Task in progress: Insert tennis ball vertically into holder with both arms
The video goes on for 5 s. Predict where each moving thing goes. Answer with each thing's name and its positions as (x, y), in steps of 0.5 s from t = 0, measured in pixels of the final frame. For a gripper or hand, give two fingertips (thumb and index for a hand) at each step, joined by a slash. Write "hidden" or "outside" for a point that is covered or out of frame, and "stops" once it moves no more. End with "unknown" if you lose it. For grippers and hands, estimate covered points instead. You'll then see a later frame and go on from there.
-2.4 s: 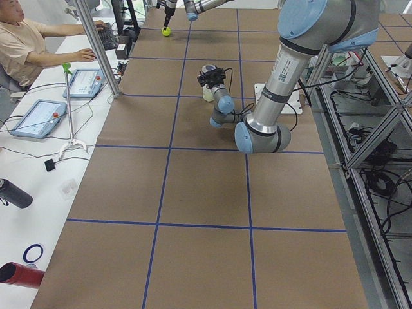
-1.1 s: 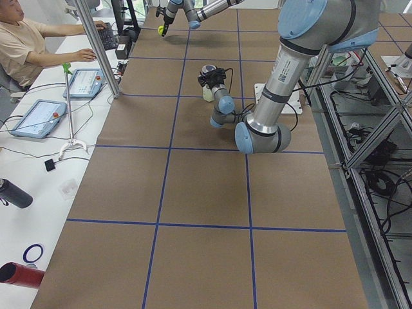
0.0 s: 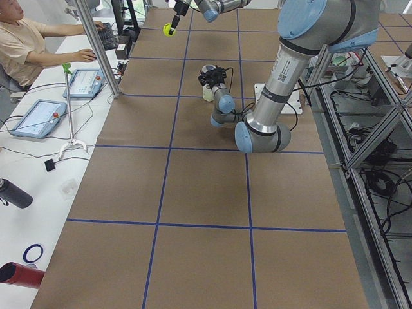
yellow tennis ball: (169, 30) (188, 39) (202, 48) (208, 54) (208, 55) hidden hidden hidden hidden hidden hidden
hand on the left: (91, 52)/(96, 55) (91, 51)/(95, 53) (84, 45)/(88, 47) (71, 44)/(74, 47) (54, 54)/(57, 58) (50, 59)/(53, 63) stops
hand on the right: (100, 26)/(105, 27) (100, 26)/(104, 27) (98, 27)/(103, 27) (93, 28)/(97, 27) (84, 29)/(88, 31) (69, 39)/(73, 41) (53, 52)/(56, 53) stops
robot's left gripper: (201, 72)/(216, 67) (202, 72)/(216, 67) (202, 72)/(216, 67) (202, 72)/(216, 67) (202, 72)/(216, 68) (202, 72)/(216, 67) (202, 72)/(216, 67) (203, 66)/(217, 61) (198, 58)/(213, 53) (181, 62)/(196, 57) (160, 83)/(175, 78)
robot's right gripper: (169, 34)/(169, 34) (191, 44)/(191, 45) (203, 54)/(204, 54) (209, 59)/(208, 59) (209, 58)/(209, 58) (211, 54)/(211, 54) (205, 46)/(206, 45) (191, 28)/(192, 28) (176, 20)/(177, 18) (171, 14)/(171, 9) (181, 8)/(181, 2)

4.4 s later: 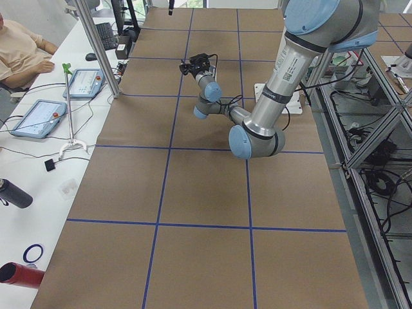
robot's left gripper: (184, 61)/(199, 56) (164, 78)/(179, 73) (138, 109)/(154, 102) (121, 151)/(138, 140) (106, 193)/(125, 179) (120, 228)/(134, 207) (167, 241)/(173, 218) (186, 227)/(189, 204) (189, 217)/(193, 195) (191, 221)/(194, 199) (189, 221)/(193, 199)
robot's right gripper: (171, 15)/(171, 11) (178, 9)/(178, 3) (192, 6)/(192, 0) (197, 7)/(197, 1) (198, 7)/(198, 2) (198, 7)/(198, 2) (198, 7)/(198, 2) (197, 7)/(197, 2) (199, 15)/(199, 10) (203, 17)/(202, 12) (203, 16)/(203, 11)

